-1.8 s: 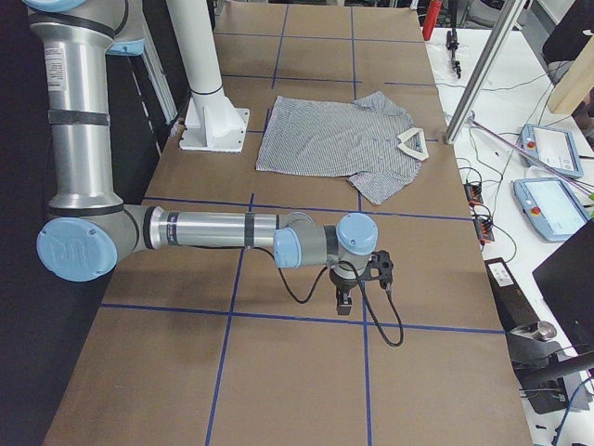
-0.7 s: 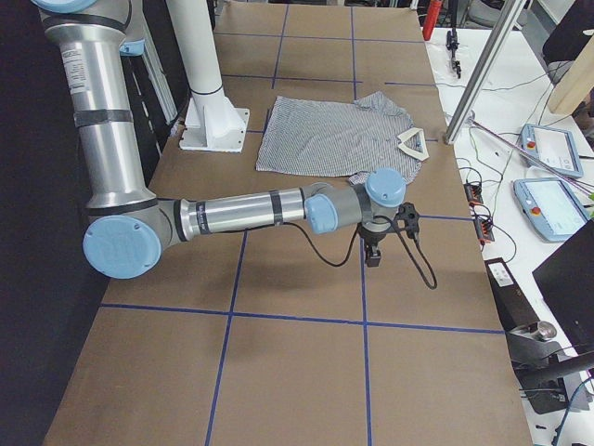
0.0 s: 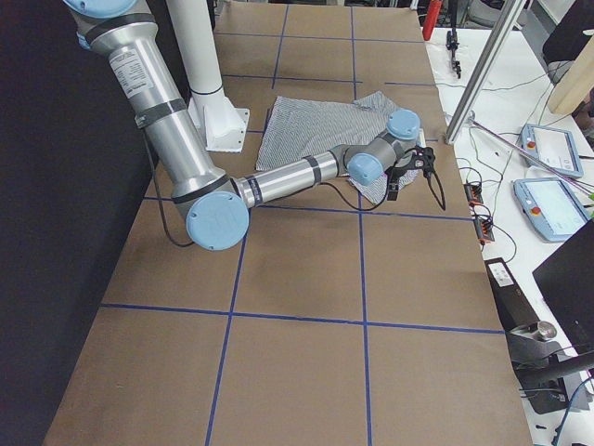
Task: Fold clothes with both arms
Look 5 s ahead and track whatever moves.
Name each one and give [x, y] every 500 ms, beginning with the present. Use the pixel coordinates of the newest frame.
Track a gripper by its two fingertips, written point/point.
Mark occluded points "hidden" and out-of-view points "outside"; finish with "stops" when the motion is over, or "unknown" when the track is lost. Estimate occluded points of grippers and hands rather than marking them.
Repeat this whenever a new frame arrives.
robot's right gripper: [393, 173]/[391, 196] [397, 174]/[390, 192] [387, 189]/[379, 203] [381, 196]/[375, 208] [379, 197]/[373, 208] [375, 202]/[374, 203] [377, 190]/[377, 190] [376, 164]/[376, 164] [381, 149]/[380, 149] [388, 147]/[388, 148] [390, 128]/[383, 141]

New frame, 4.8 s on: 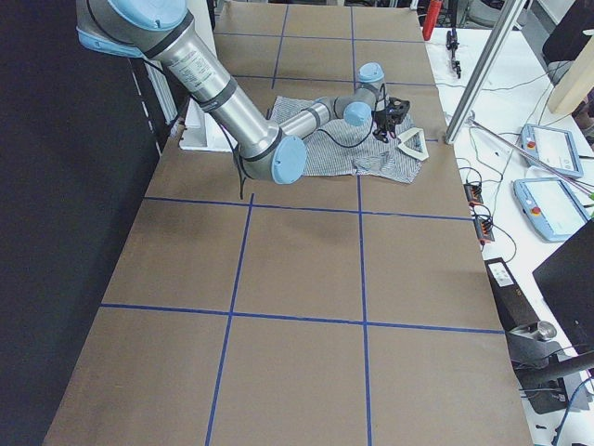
robot's left gripper: outside [352, 2]/[346, 5] [363, 31]/[361, 36] [376, 62]/[376, 69] [383, 78]/[383, 85] [381, 86]/[381, 92] [381, 88]/[381, 94] [381, 91]/[380, 95] [380, 92]/[380, 95] [382, 91]/[382, 92] [383, 102]/[383, 102]
robot's right gripper: [392, 137]/[387, 144] [381, 134]/[371, 153] [378, 151]/[370, 171] [367, 163]/[361, 184] stops

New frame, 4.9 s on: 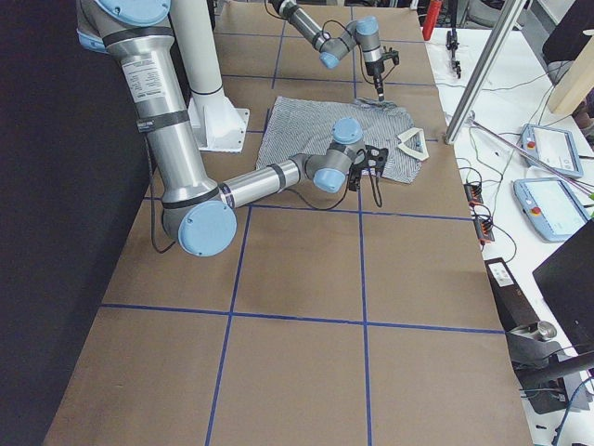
robot's left gripper: [383, 100]/[383, 100] [386, 113]/[386, 114] [381, 118]/[381, 119] [367, 109]/[369, 113] [356, 104]/[357, 108] [355, 104]/[356, 108] [355, 104]/[356, 108] [355, 105]/[356, 108] [354, 104]/[355, 108] [347, 98]/[349, 102] [312, 92]/[314, 96]
robot's right gripper: [365, 165]/[358, 187] [365, 167]/[358, 189] [365, 168]/[358, 189] [356, 146]/[348, 168] [316, 133]/[307, 153] [287, 144]/[275, 158] [270, 158]/[259, 167] [266, 162]/[256, 170] [262, 167]/[262, 167] [262, 164]/[262, 164] [261, 162]/[261, 162]

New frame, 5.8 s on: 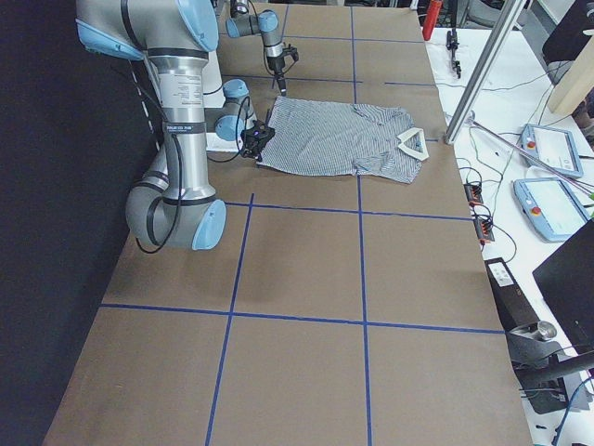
striped polo shirt: [340, 140] [340, 140] [340, 140] [340, 140] [340, 140] [336, 139] [328, 138] [337, 138] [346, 139] [354, 139] [356, 139]
robot's left gripper: [283, 92]/[285, 98] [280, 93]/[282, 99] [279, 95]/[281, 100] [278, 96]/[279, 101] [278, 100]/[278, 100] [276, 94]/[276, 95] [252, 85]/[252, 85] [269, 80]/[269, 80] [318, 83]/[318, 83] [356, 93]/[356, 93] [369, 95]/[369, 95]
robot's right gripper: [261, 161]/[261, 161] [261, 161]/[261, 161] [260, 162]/[260, 162] [260, 162]/[260, 162] [260, 162]/[260, 162] [257, 161]/[257, 161] [248, 159]/[248, 159] [273, 144]/[273, 144] [328, 144]/[328, 144] [379, 158]/[379, 158] [397, 168]/[397, 168]

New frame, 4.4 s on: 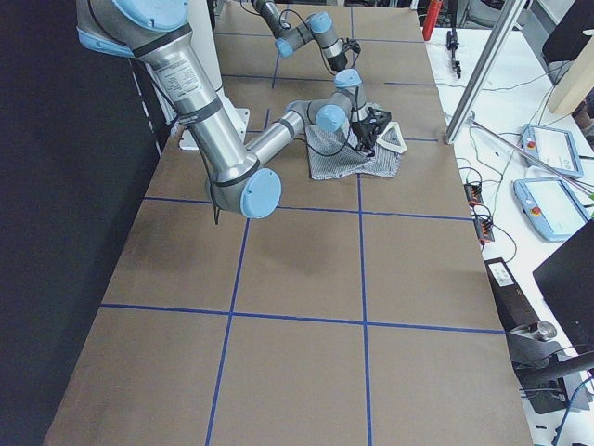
robot's left gripper: [351, 92]/[351, 92] [368, 94]/[368, 94] [371, 96]/[371, 96] [373, 94]/[373, 94] [374, 93]/[374, 94] stops
robot's right gripper: [371, 155]/[371, 155] [396, 166]/[396, 166] [395, 170]/[395, 170] [388, 170]/[388, 170] [390, 168]/[389, 170] [392, 162]/[389, 169] [356, 164]/[348, 176] [334, 165]/[325, 177] [327, 169]/[319, 181] [323, 174]/[321, 177] [322, 171]/[321, 171]

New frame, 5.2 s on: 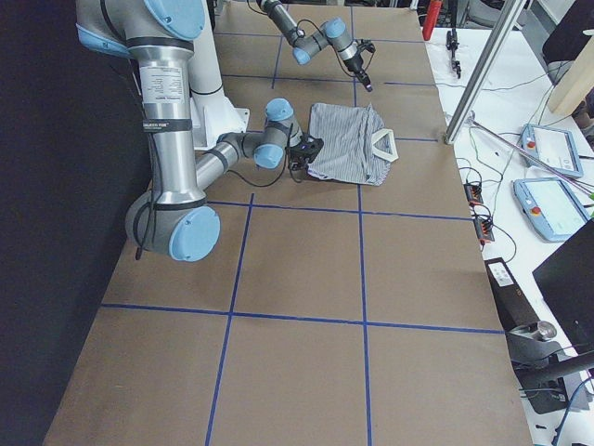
striped polo shirt: [350, 144] [324, 154] [311, 157] [297, 160] [290, 162] [290, 162] [290, 162] [290, 161] [292, 158] [298, 153] [319, 140]
robot's left gripper: [369, 90]/[372, 92] [360, 87]/[362, 89] [331, 95]/[334, 96] [307, 103]/[310, 105] [297, 106]/[300, 110] [294, 110]/[297, 114] [294, 113]/[297, 117] [295, 114]/[297, 117] [298, 114]/[298, 114] [321, 99]/[321, 100] [372, 94]/[372, 95]
robot's right gripper: [312, 169]/[312, 169] [258, 162]/[257, 163] [228, 159]/[227, 160] [258, 155]/[246, 169] [283, 161]/[268, 178] [294, 161]/[279, 179] [300, 164]/[286, 183] [302, 164]/[287, 182] [302, 164]/[287, 182] [304, 164]/[289, 182] [308, 162]/[293, 181]

